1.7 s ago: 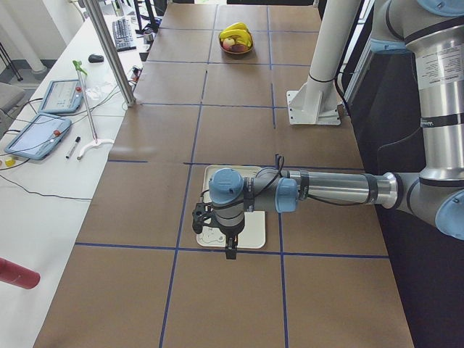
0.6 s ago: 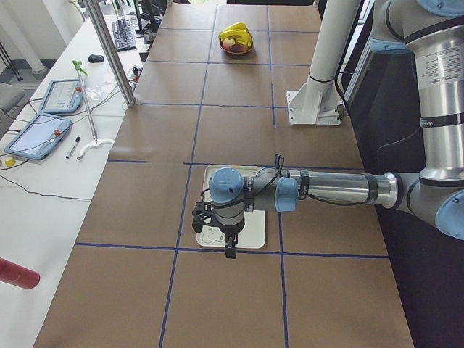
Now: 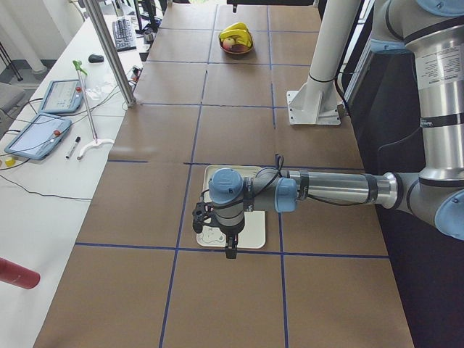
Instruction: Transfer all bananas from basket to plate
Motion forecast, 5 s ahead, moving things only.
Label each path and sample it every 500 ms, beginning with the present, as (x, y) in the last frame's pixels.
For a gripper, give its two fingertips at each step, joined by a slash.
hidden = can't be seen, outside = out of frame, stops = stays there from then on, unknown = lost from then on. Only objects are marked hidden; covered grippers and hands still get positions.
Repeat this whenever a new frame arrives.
yellow banana: (236, 34) (236, 34) (236, 34) (236, 34) (236, 34) (236, 34) (235, 34) (235, 34) (234, 32) (232, 33) (228, 44)
robot's left gripper: (234, 254)/(236, 228) (234, 253)/(236, 228) (234, 253)/(237, 228) (234, 253)/(237, 228) (234, 253)/(236, 228) (234, 253)/(236, 228) (234, 253)/(236, 228) (234, 253)/(236, 228) (234, 253)/(236, 227) (232, 252)/(235, 226) (226, 240)/(230, 216)
robot's right gripper: (234, 13)/(234, 8) (234, 26)/(236, 19) (233, 30)/(235, 22) (234, 33)/(237, 25) (236, 36)/(238, 27) (237, 36)/(238, 29) (237, 37)/(238, 30) (237, 36)/(238, 32) (236, 34)/(237, 30) (233, 32)/(234, 28) (229, 44)/(229, 41)

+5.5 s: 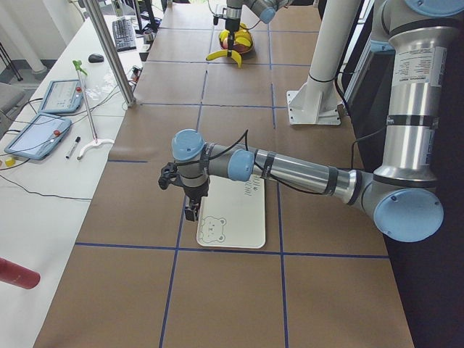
yellow banana: (225, 56) (223, 65) (223, 72) (224, 78) (225, 85) hidden hidden (223, 89) stops
robot's left gripper: (196, 219)/(205, 197) (188, 191)/(195, 170) (193, 156)/(198, 136) (197, 129)/(199, 110) (198, 113)/(197, 93) (205, 100)/(203, 81) (211, 95)/(209, 77) (216, 97)/(213, 80) (217, 96)/(215, 84) stops
robot's right gripper: (228, 57)/(228, 54) (227, 66)/(226, 64) (227, 78)/(226, 77) (228, 83)/(227, 82) (228, 88)/(228, 87) stops

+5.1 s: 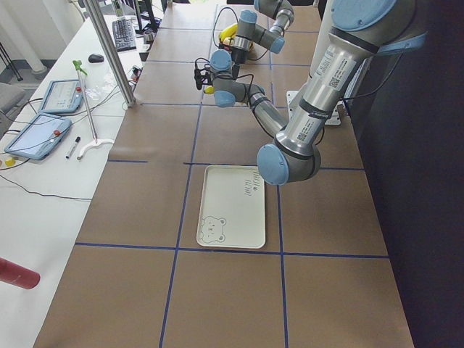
yellow banana: (223, 90) (222, 121) (221, 153) (220, 185) (226, 205) (228, 216) (228, 222) (227, 226) stops
robot's left gripper: (216, 94)/(215, 88) (211, 107)/(210, 100) (204, 146)/(203, 140) (208, 186)/(208, 179) (215, 211)/(215, 203) (218, 222)/(217, 214) (218, 227)/(217, 219) (212, 235)/(211, 214) (205, 221)/(205, 199) (205, 205)/(205, 184) (204, 204)/(204, 183)
robot's right gripper: (230, 88)/(229, 87) (225, 84)/(225, 82) (215, 76)/(218, 72) (213, 64)/(214, 57) (214, 49)/(213, 42) (215, 46)/(213, 39) (216, 45)/(214, 37) (216, 43)/(215, 36) (218, 37)/(215, 29) (228, 28)/(223, 21) (237, 26)/(231, 18)

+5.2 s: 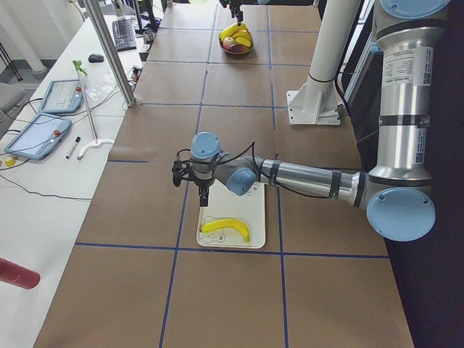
yellow banana: (234, 29) (234, 29) (234, 29) (234, 29) (232, 28) (226, 24) (223, 35) (221, 48) (219, 61) (223, 70) (225, 77)
robot's left gripper: (204, 204)/(204, 183) (204, 204)/(204, 183) (204, 204)/(204, 183) (204, 204)/(205, 183) (204, 203)/(204, 182) (203, 201)/(204, 180) (200, 194)/(201, 173) (197, 173)/(196, 153) (201, 139)/(197, 120) (205, 113)/(198, 95) (210, 101)/(201, 84)
robot's right gripper: (238, 26)/(232, 19) (238, 29)/(233, 21) (238, 30)/(234, 24) (239, 31)/(235, 26) (236, 27)/(234, 24) (231, 24)/(229, 20) (224, 31)/(223, 28) (223, 48)/(222, 46) (224, 63)/(224, 62) (227, 75)/(228, 74) (230, 80)/(231, 80)

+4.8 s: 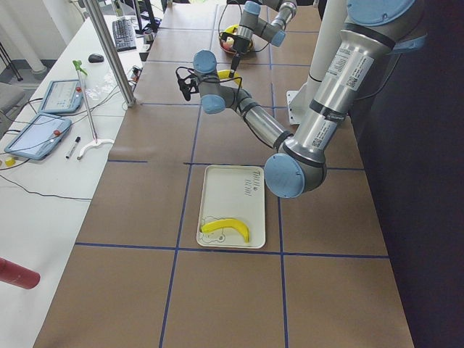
yellow banana: (225, 75) (225, 78) (225, 81) (225, 84) (225, 85) (225, 85) (224, 85) (224, 86) (224, 89) (220, 112) (216, 135)
robot's left gripper: (208, 105)/(200, 88) (212, 96)/(204, 79) (220, 93)/(212, 77) (222, 92)/(215, 76) (221, 91)/(215, 78) (220, 90)/(215, 79) (220, 89)/(216, 81) (219, 89)/(216, 82) (218, 90)/(215, 83) (212, 105)/(209, 98) (205, 133)/(202, 126)
robot's right gripper: (229, 78)/(230, 78) (232, 82)/(232, 83) (232, 85)/(232, 85) (232, 85)/(232, 85) (233, 85)/(233, 85) (233, 85)/(234, 85) (234, 85)/(234, 86) (234, 84)/(234, 85) (232, 81)/(233, 83) (225, 79)/(227, 78) (224, 71)/(225, 66)

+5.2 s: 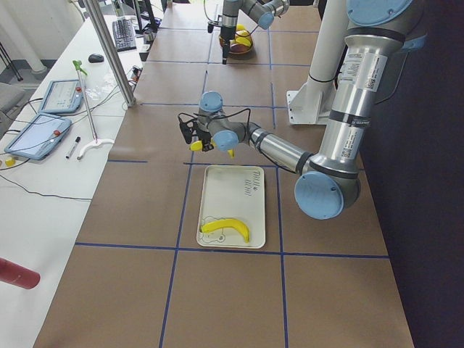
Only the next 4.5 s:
yellow banana: (214, 146) (221, 180) (224, 199) (225, 205) (226, 208) stops
robot's left gripper: (204, 150)/(201, 143) (211, 186)/(208, 179) (214, 207)/(211, 199) (216, 213)/(213, 205) (217, 215)/(214, 204) (216, 214)/(209, 195) (214, 196)/(211, 176) (212, 174)/(211, 154) (210, 169)/(209, 149) (210, 169)/(209, 149)
robot's right gripper: (223, 64)/(224, 58) (221, 55)/(220, 48) (221, 55)/(220, 47) (221, 55)/(220, 47) (221, 55)/(220, 47) (220, 54)/(219, 46) (218, 46)/(216, 39) (222, 37)/(219, 29) (235, 30)/(233, 22) (237, 31)/(238, 23)

